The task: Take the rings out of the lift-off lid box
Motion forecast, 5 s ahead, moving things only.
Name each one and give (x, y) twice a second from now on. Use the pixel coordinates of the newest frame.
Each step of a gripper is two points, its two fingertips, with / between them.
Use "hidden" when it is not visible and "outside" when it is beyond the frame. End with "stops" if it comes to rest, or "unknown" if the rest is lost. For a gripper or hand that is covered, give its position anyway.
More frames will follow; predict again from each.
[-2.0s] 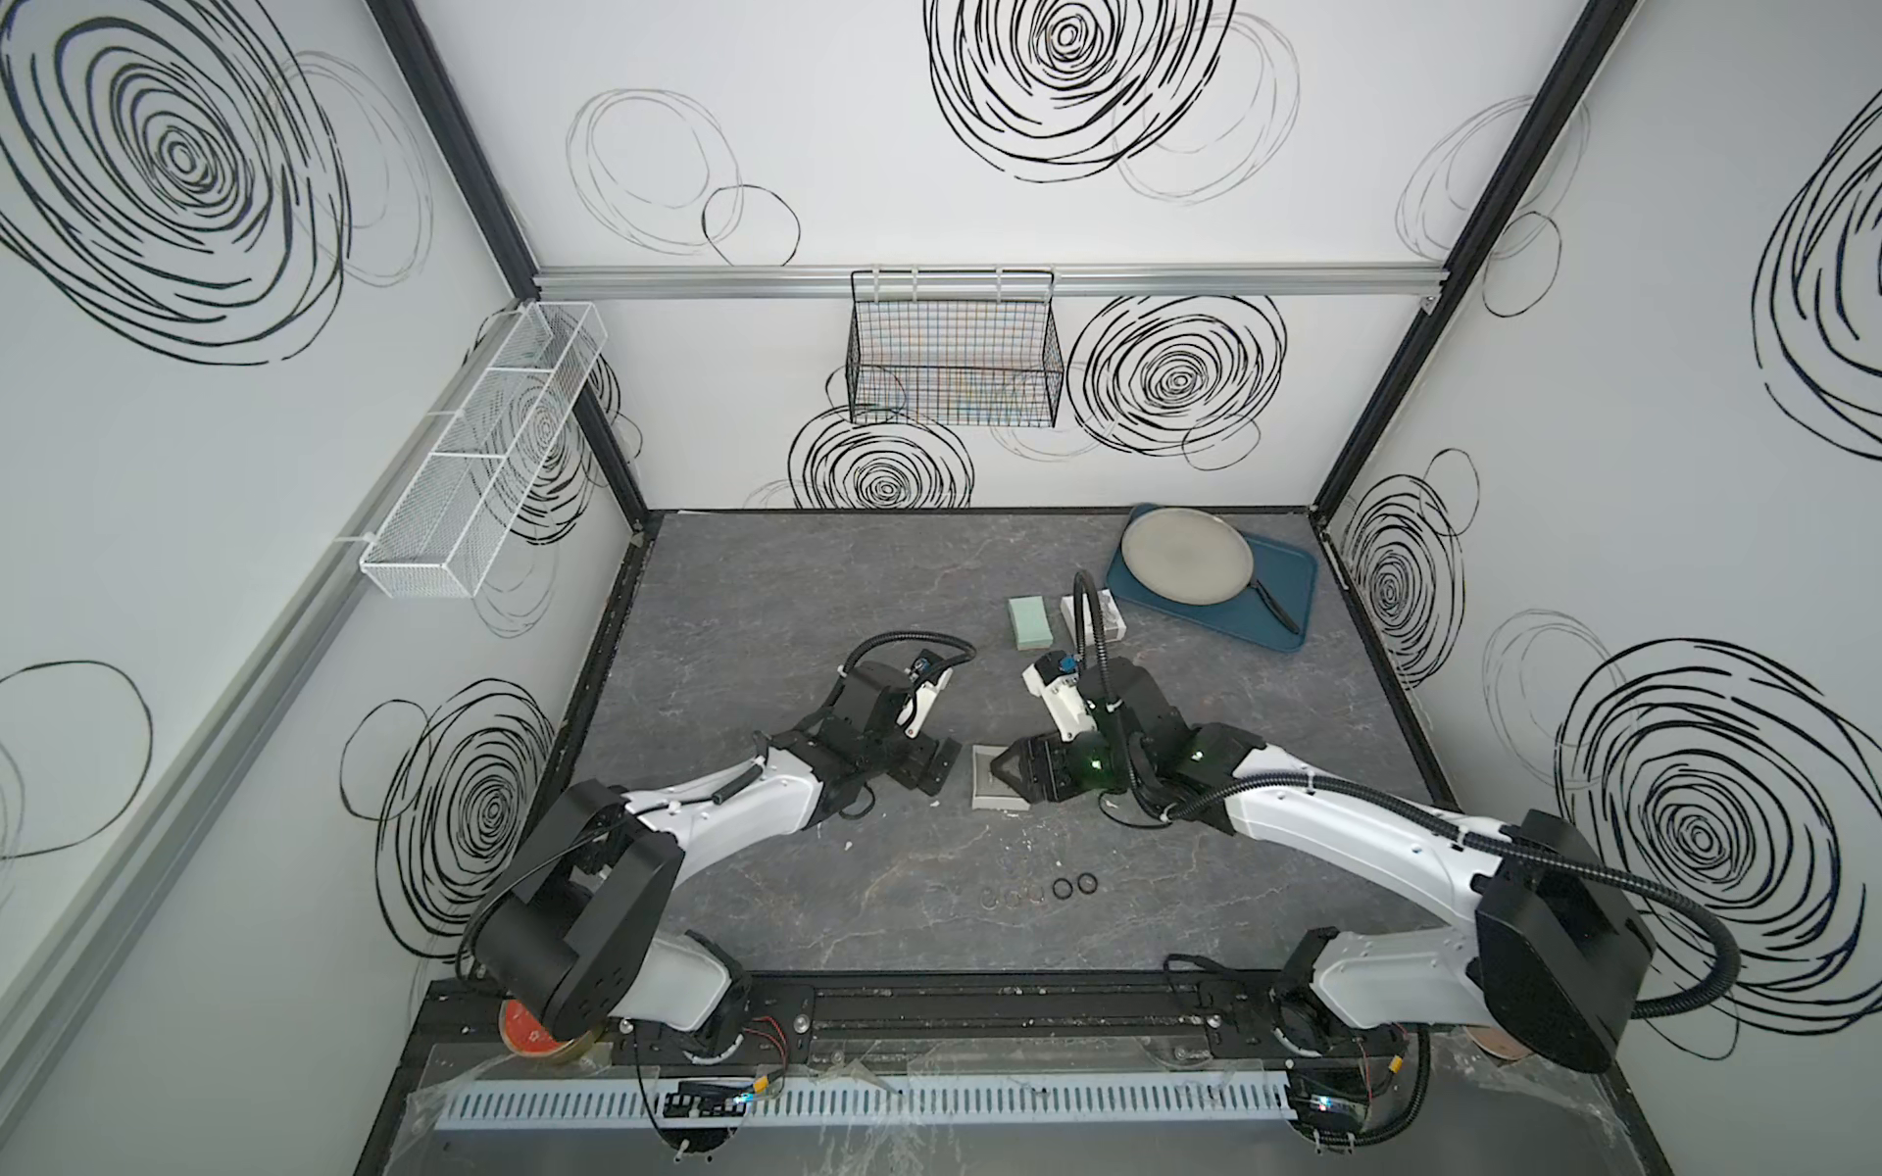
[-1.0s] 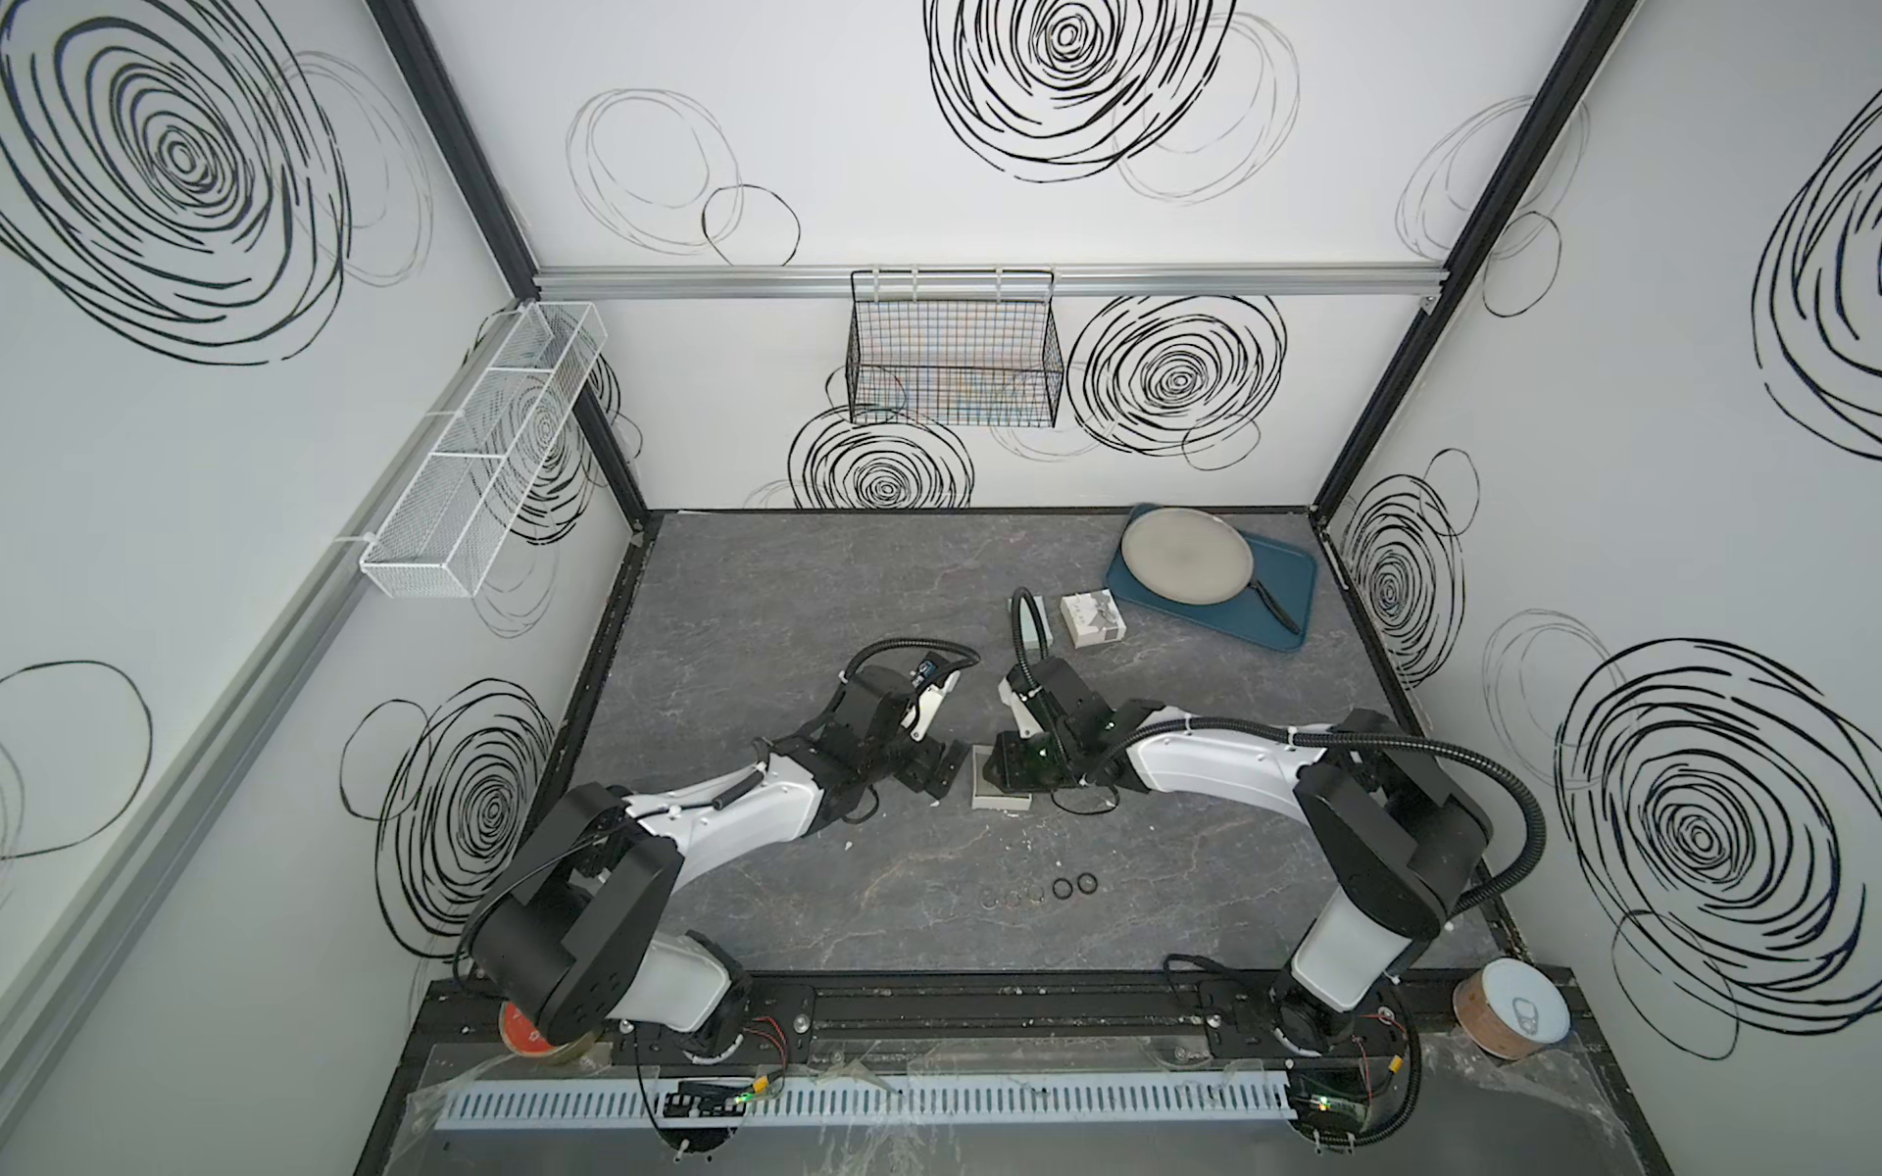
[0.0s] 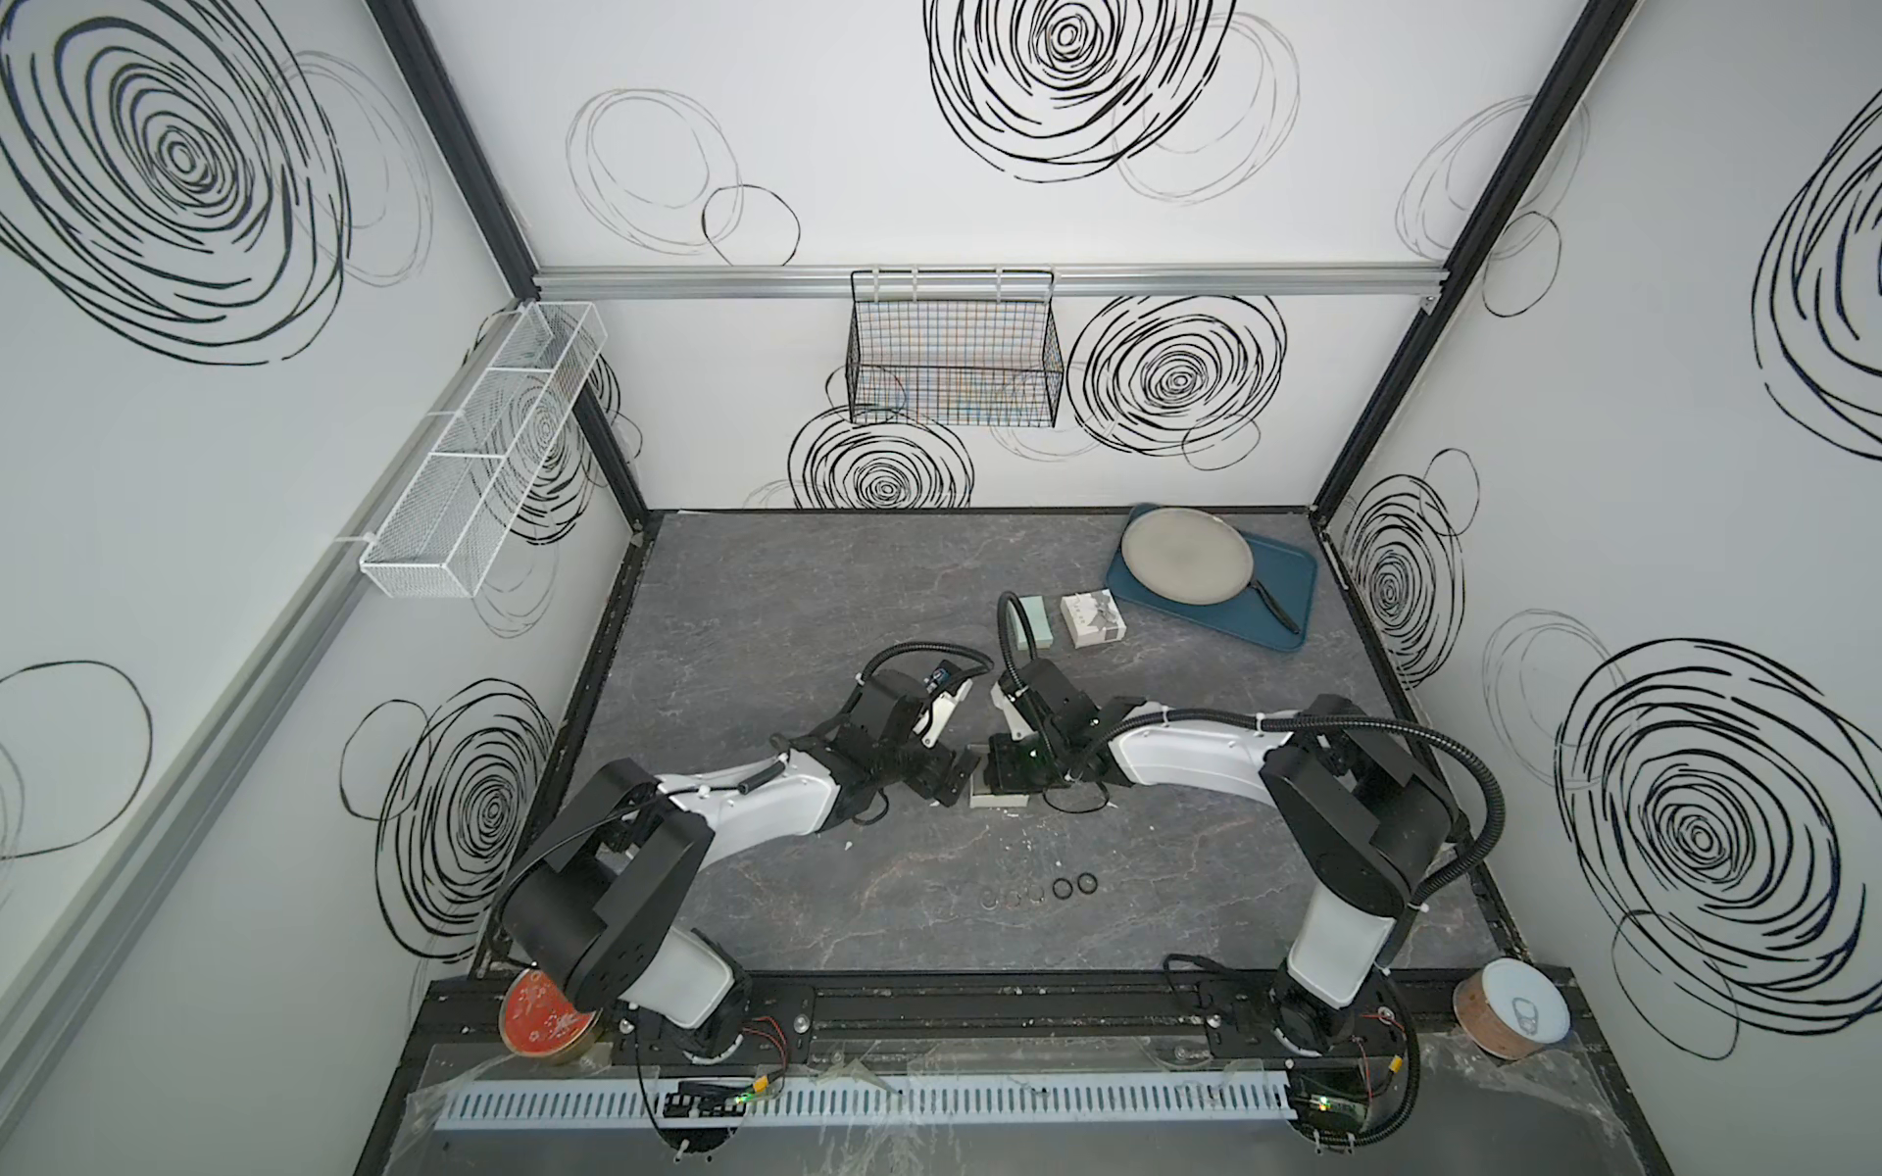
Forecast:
right gripper: (988, 761)/(994, 791) (992, 761)/(999, 791) (996, 761)/(1009, 791) (1009, 783)/(1031, 816) (1032, 859)/(1063, 891) (1015, 861)/(1053, 894) (1017, 853)/(1056, 888) (1026, 753)/(1059, 794) (1059, 720)/(1073, 761) (1075, 704)/(1078, 745) (1073, 703)/(1076, 744)

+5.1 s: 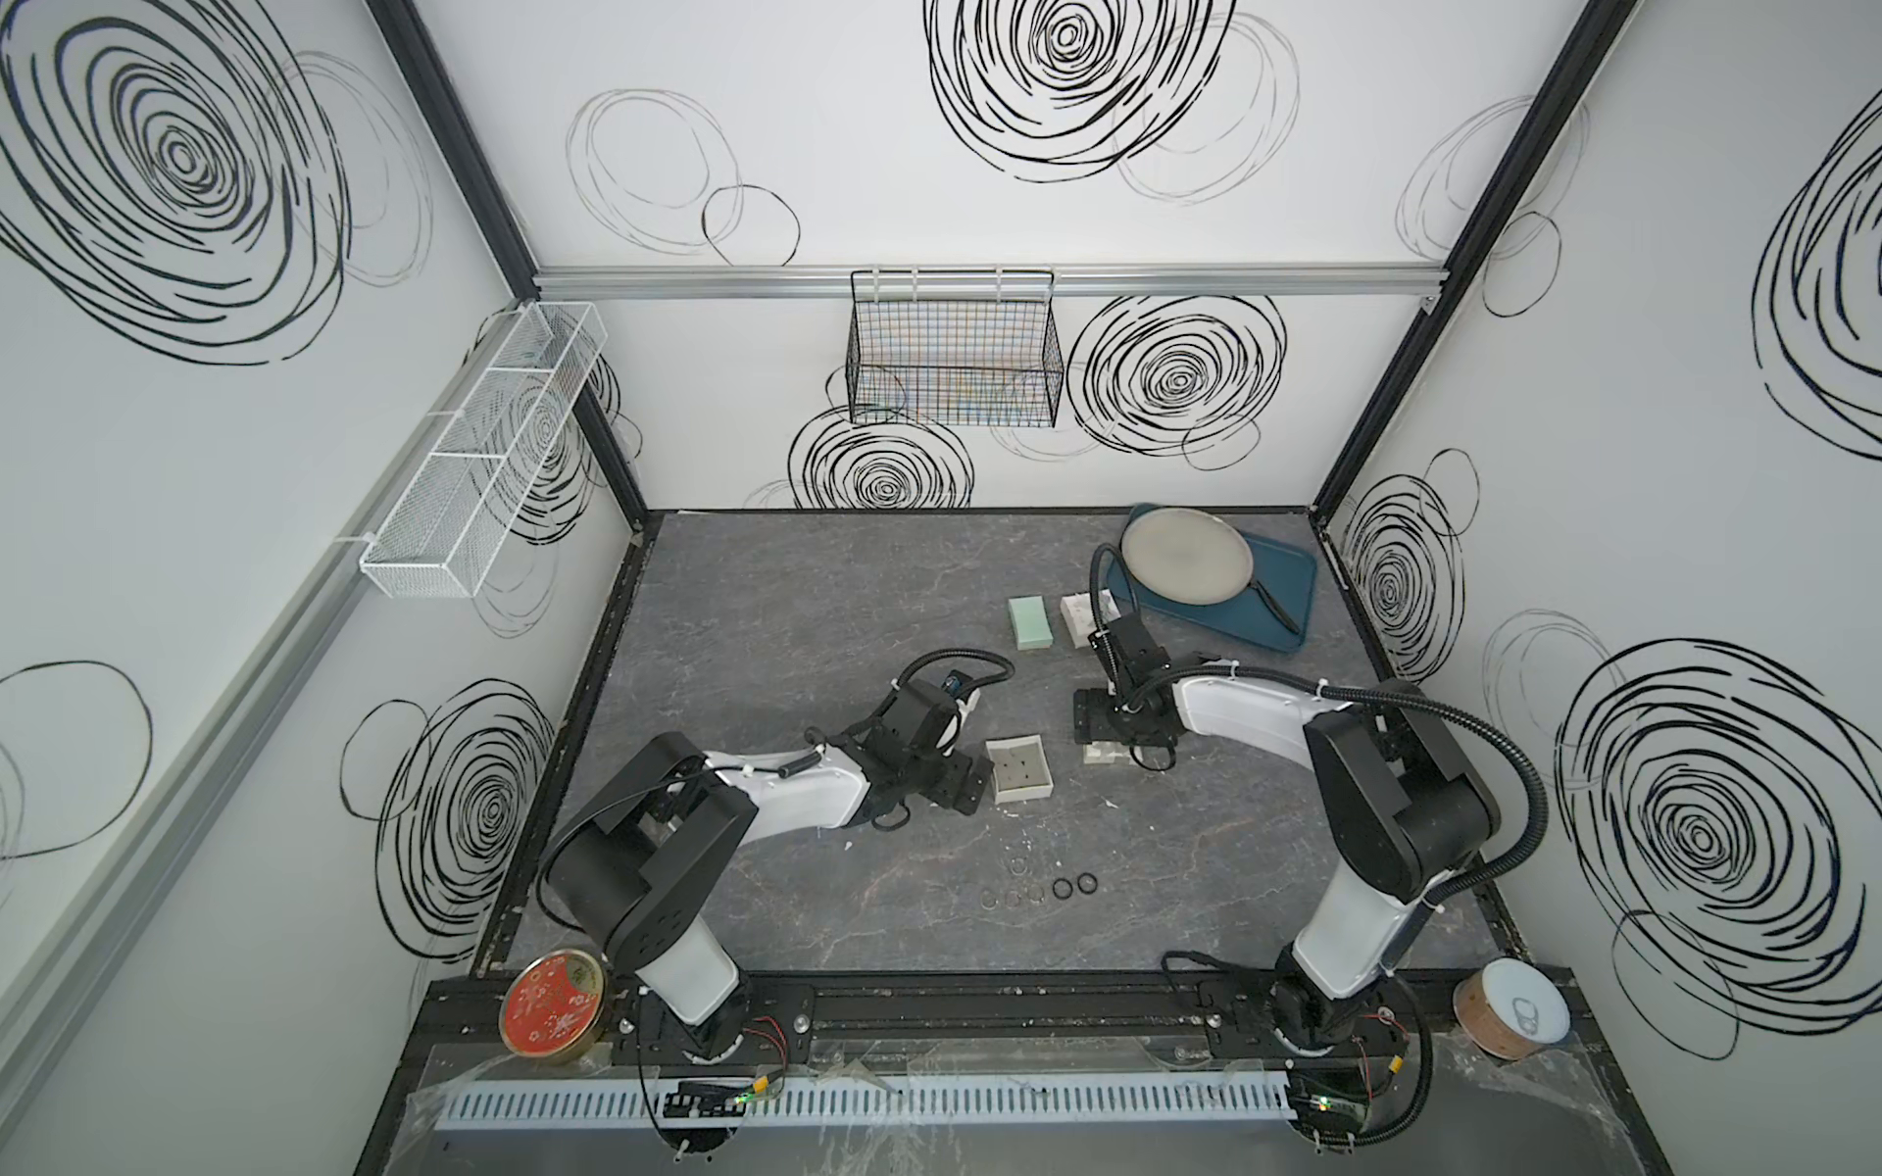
white box lid with bow: (1109, 735) (1103, 738) (1076, 747) (1050, 756) (1023, 764) stops
left gripper: (991, 764)/(973, 814) (979, 753)/(962, 803) (979, 769)/(952, 822) (979, 786)/(942, 842) (979, 803)/(932, 861) (982, 804)/(932, 865) (983, 809)/(932, 868) (985, 812)/(933, 871) (989, 801)/(942, 859) (1012, 735)/(976, 791) (1020, 747)/(988, 791)
right gripper: (1073, 703)/(1076, 744) (1070, 709)/(1076, 750) (1043, 714)/(1050, 758) (1015, 720)/(1023, 765) (988, 726)/(997, 773) (982, 726)/(991, 773) (979, 726)/(990, 773) (978, 727)/(987, 774) (984, 725)/(996, 770) (1038, 706)/(1053, 741) (1032, 729)/(1053, 764)

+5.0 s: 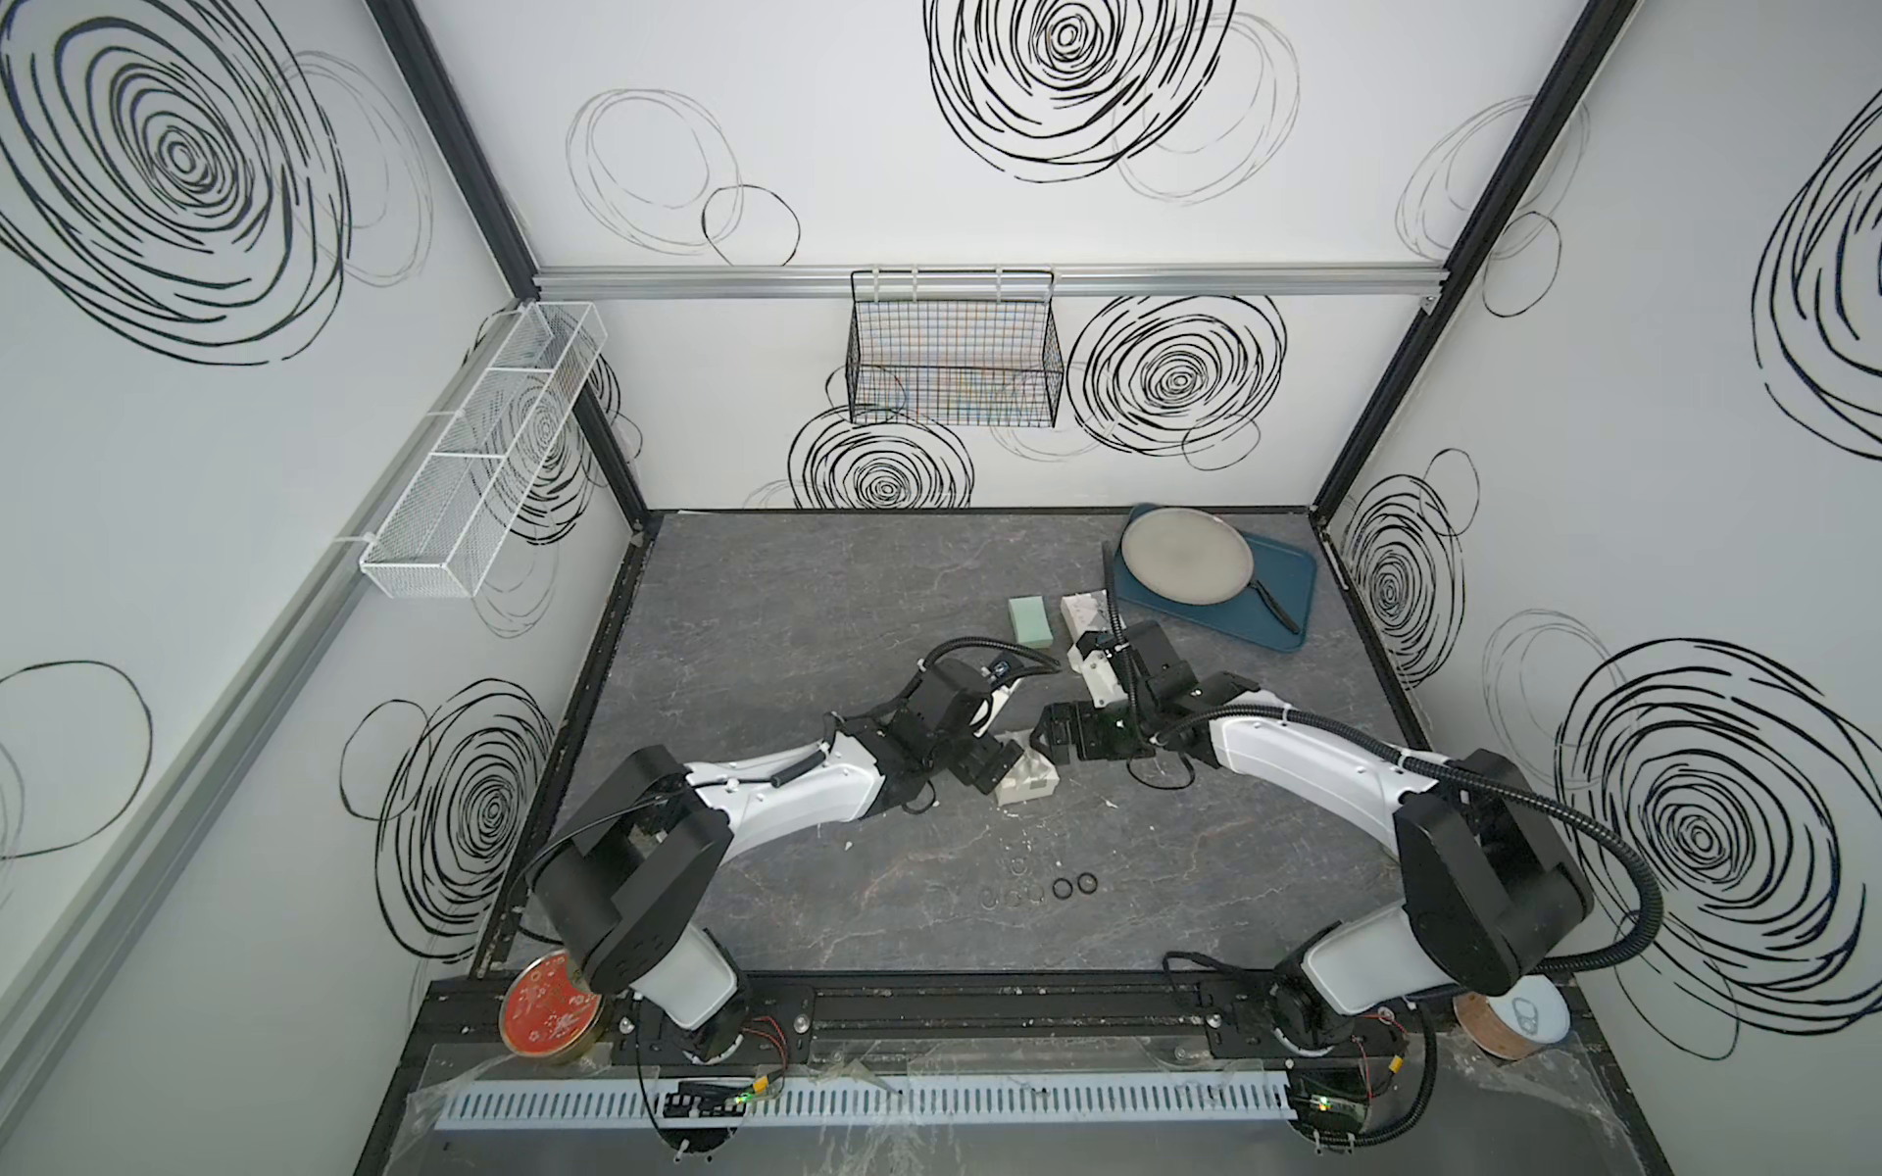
small white box base: (1023, 770) (1023, 770) (1020, 773) (1020, 773) (1020, 773) (1020, 773) (1020, 773) (1020, 773) (1017, 773) (1002, 744) (978, 686)
white box lid with bow: (1023, 764) (1023, 764) (1020, 767) (1020, 767) (1020, 767) (1020, 767) (1017, 767) (1017, 767) (1015, 767) (999, 739) (975, 681)
left gripper: (1020, 747)/(988, 791) (1015, 744)/(982, 788) (1012, 747)/(982, 791) (1009, 749)/(982, 793) (1009, 750)/(982, 794) (992, 754)/(963, 805) (959, 764)/(921, 841) (950, 778)/(912, 857) stops
right gripper: (1032, 729)/(1053, 764) (1029, 738)/(1050, 770) (1029, 741)/(1050, 773) (1029, 746)/(1050, 776) (1029, 747)/(1050, 776) (1017, 729)/(1035, 763) (980, 739)/(999, 783) (974, 741)/(993, 788) (976, 744)/(991, 791) (962, 715)/(976, 760) (941, 658)/(951, 703)

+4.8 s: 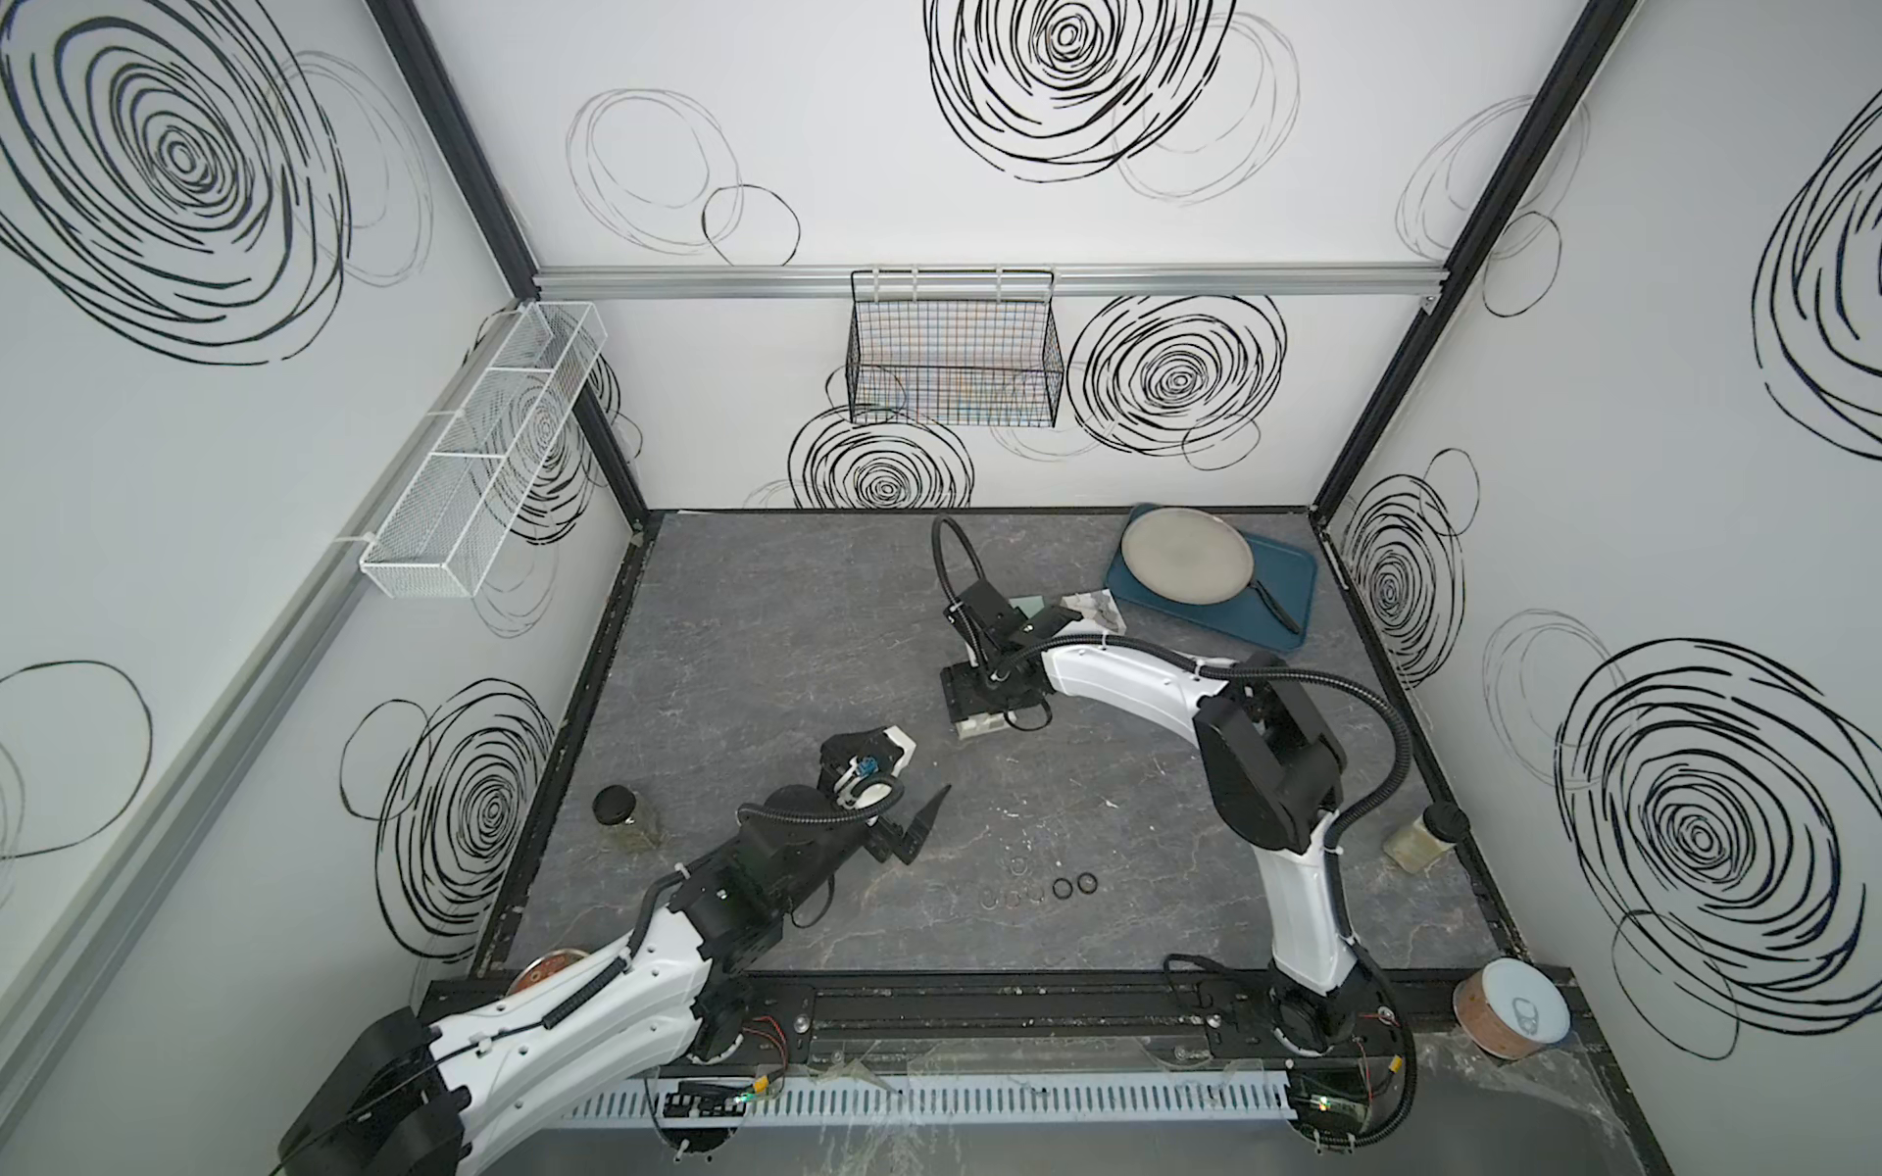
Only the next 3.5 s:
small white box base: (979, 706) (976, 658) (973, 632) stops
white box lid with bow: (976, 700) (973, 652) (972, 626) stops
left gripper: (950, 785)/(912, 861) (948, 783)/(910, 860) (948, 782)/(909, 858) (950, 782)/(910, 858) (943, 754)/(908, 835) (877, 691)/(866, 773) (821, 671)/(827, 740) (800, 676)/(809, 735)
right gripper: (941, 676)/(953, 723) (941, 630)/(949, 674) (940, 604)/(947, 645) (936, 601)/(945, 644) (957, 587)/(967, 633) (1091, 629)/(1092, 686) (1206, 677)/(1195, 734) (1220, 679)/(1206, 726)

